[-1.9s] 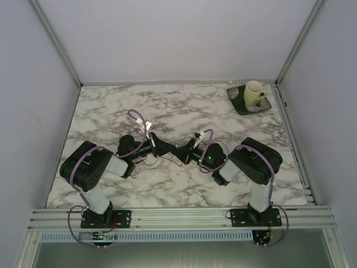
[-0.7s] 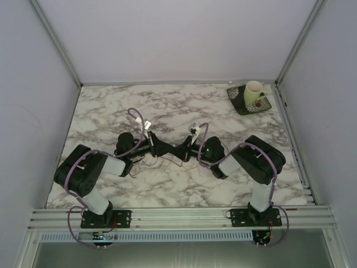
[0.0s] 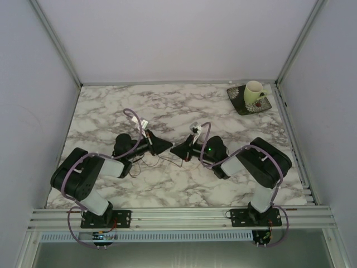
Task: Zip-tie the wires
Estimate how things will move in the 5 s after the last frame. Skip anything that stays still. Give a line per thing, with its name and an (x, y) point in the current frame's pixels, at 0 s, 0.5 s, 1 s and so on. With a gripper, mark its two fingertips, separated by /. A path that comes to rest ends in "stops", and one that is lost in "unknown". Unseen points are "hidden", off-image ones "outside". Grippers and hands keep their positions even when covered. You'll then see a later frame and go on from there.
white zip tie: (173, 147) (174, 148) (174, 148) (174, 149) (175, 150) (172, 156) (169, 162) stops
robot's left gripper: (171, 143)/(172, 143) (169, 139)/(173, 142) (171, 144)/(174, 146) (174, 147)/(176, 149) (176, 147)/(177, 147) (175, 146)/(175, 146) (172, 144)/(172, 145) (170, 141)/(171, 141) (167, 139)/(168, 140) (164, 144)/(169, 147) (168, 150)/(171, 151)

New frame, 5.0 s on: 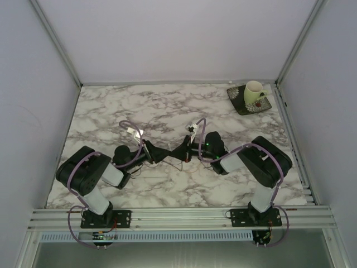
robot's left gripper: (168, 150)/(171, 151) (170, 148)/(173, 149) (172, 148)/(172, 148) (171, 146)/(171, 146) (171, 148)/(171, 148) (171, 143)/(171, 143) stops
robot's right gripper: (169, 154)/(169, 154) (168, 154)/(168, 153) (169, 154)/(169, 153) (167, 154)/(168, 153) (175, 149)/(180, 140) (170, 174)/(171, 165) (174, 180)/(174, 175) (171, 183)/(170, 179) (169, 183)/(168, 179) (167, 180)/(166, 178) (164, 180)/(164, 179)

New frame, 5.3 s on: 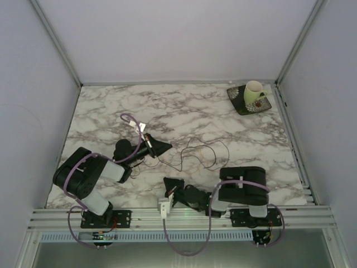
robot's right gripper: (163, 179)/(163, 178) (165, 177)/(165, 174) (171, 181)/(171, 173) (171, 180)/(170, 174) (167, 180)/(166, 175) (169, 179)/(168, 174) (170, 179)/(169, 175) (166, 182)/(165, 178) (164, 182)/(164, 179) stops

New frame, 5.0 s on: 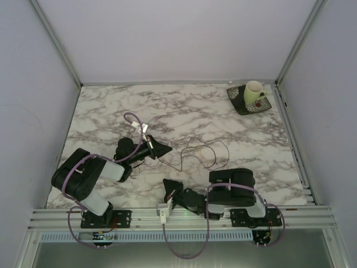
robot's right gripper: (163, 180)/(163, 180) (163, 180)/(163, 180) (169, 184)/(169, 177) (167, 184)/(167, 178) (163, 184)/(162, 179) (162, 182)/(162, 181) (162, 181)/(162, 181) (162, 176)/(162, 176) (167, 169)/(167, 169) stops

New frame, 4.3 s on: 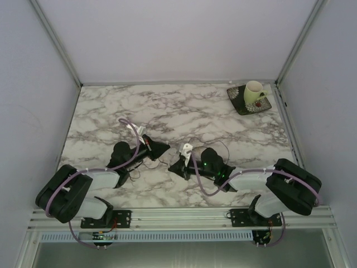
bundle of thin wires: (181, 160) (181, 162) (181, 163) (181, 164) (181, 165) (181, 166) stops
robot's right gripper: (168, 169)/(168, 169) (164, 169)/(164, 168) (168, 171)/(168, 171) (170, 173)/(170, 172) (170, 175)/(170, 175) (171, 176)/(171, 176) (172, 175)/(172, 175) (172, 174)/(172, 174) (174, 174)/(174, 174) stops

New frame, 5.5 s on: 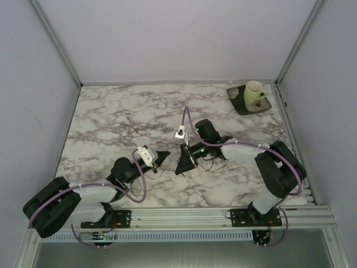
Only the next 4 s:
robot's right gripper: (175, 173)/(175, 173) (175, 173)/(175, 173) (175, 173)/(175, 173) (176, 173)/(176, 173) (176, 173)/(176, 173) (176, 173)/(176, 173) (175, 170)/(175, 170) (175, 166)/(175, 166) (174, 165)/(174, 165)

